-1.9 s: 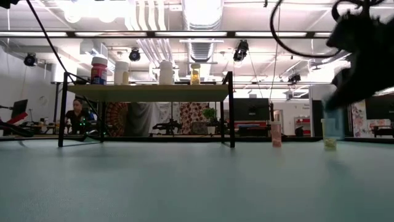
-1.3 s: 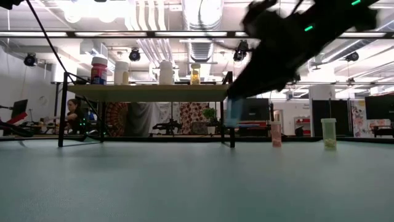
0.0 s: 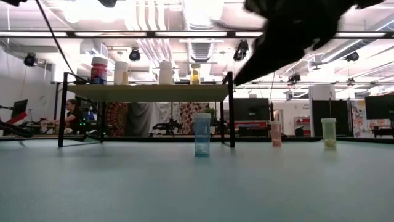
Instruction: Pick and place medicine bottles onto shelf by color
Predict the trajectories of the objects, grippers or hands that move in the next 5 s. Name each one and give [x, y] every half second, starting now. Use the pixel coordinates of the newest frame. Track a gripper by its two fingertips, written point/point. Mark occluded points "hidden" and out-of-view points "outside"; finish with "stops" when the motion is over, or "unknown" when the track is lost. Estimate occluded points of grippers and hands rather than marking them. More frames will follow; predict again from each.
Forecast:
blue translucent pill bottle: [202, 135] [202, 135] [202, 135] [202, 135] [187, 90] [167, 35] [159, 40] [153, 60] [147, 80] stops
robot's left gripper: outside [194, 31]/[195, 30] [203, 101]/[208, 99] [202, 117]/[207, 117] [214, 82]/[216, 76] [171, 11]/[171, 7] [141, 54]/[143, 53] [148, 72]/[150, 70] [147, 75]/[149, 73] stops
robot's right gripper: [236, 82]/[234, 85] [271, 44]/[263, 54] [277, 55]/[269, 65] [277, 56]/[269, 66] [277, 56]/[270, 66] [276, 54]/[269, 64] stops

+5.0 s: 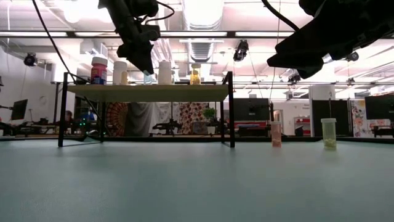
robot's left gripper: [147, 75]/[150, 74] [146, 75]/[150, 74] [155, 51]/[160, 48] outside outside outside outside outside outside outside outside
robot's right gripper: [276, 52]/[268, 63] [276, 52]/[268, 63] [276, 52]/[268, 63] [276, 51]/[268, 63] [276, 52]/[268, 63] [277, 53]/[268, 63] [278, 51]/[269, 62] [330, 54]/[323, 64] [345, 84]/[351, 85] [322, 114]/[330, 110] [325, 130]/[331, 125]

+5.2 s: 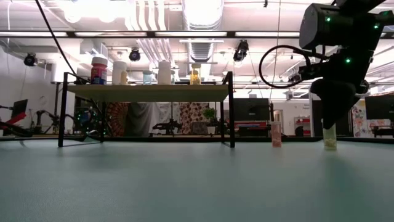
pale yellow-green pill bottle: [329, 134] [322, 107] [276, 74] [231, 42] [212, 41] [206, 66] [201, 79] stops
robot's right gripper: [326, 130]/[331, 127] [319, 102]/[321, 101] [269, 20]/[270, 24] [217, 13]/[219, 15] [211, 37]/[213, 38] [206, 60]/[207, 60] [200, 78]/[201, 78] [199, 79]/[200, 79] [199, 72]/[202, 73] [210, 57]/[212, 59] [215, 69]/[215, 70]

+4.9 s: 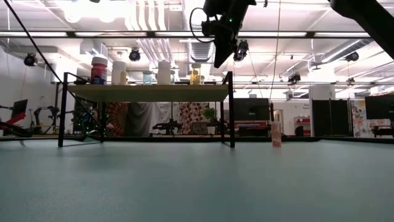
robot's left gripper: outside outside outside outside outside outside outside outside outside outside [180, 49]/[181, 49]
robot's right gripper: [215, 67]/[216, 67] [207, 82]/[207, 82] [201, 87]/[201, 87] [198, 87]/[198, 87] [204, 78]/[204, 78] [207, 67]/[207, 67] [200, 74]/[200, 74] [203, 69]/[203, 69] [231, 34]/[231, 34] [248, 18]/[248, 18] [257, 35]/[257, 35]

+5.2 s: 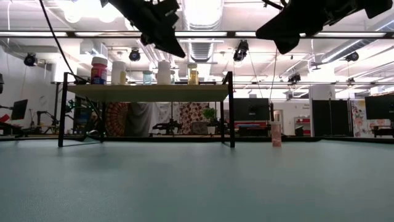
pink translucent pill bottle: [276, 134] [276, 134] [276, 134] [276, 134] [276, 134] [276, 134] [277, 134] [276, 126] [267, 81] [236, 28] [221, 53]
robot's left gripper: [183, 56]/[183, 56] [187, 63]/[187, 63] [189, 49]/[189, 49] outside outside stops
robot's right gripper: [256, 35]/[256, 35] [257, 36]/[257, 36] [258, 40]/[258, 40] [282, 81]/[282, 81] [281, 107]/[287, 108] [266, 118]/[279, 119] [269, 132]/[280, 132] [272, 132]/[277, 132] [262, 72]/[265, 73] [235, 24]/[234, 28] [216, 49]/[216, 51]

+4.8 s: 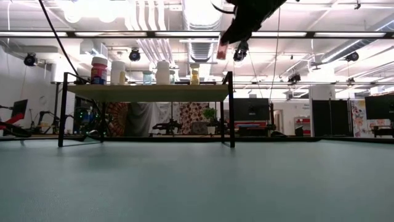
pink translucent pill bottle: [223, 46] [217, 64] [216, 74] stops
robot's right gripper: [221, 42]/[220, 44] [212, 58]/[211, 60] [213, 70]/[213, 71] [215, 71]/[215, 73] [215, 71]/[215, 73] [216, 69]/[215, 70] [225, 41]/[224, 45] outside/[281, 7] outside outside outside

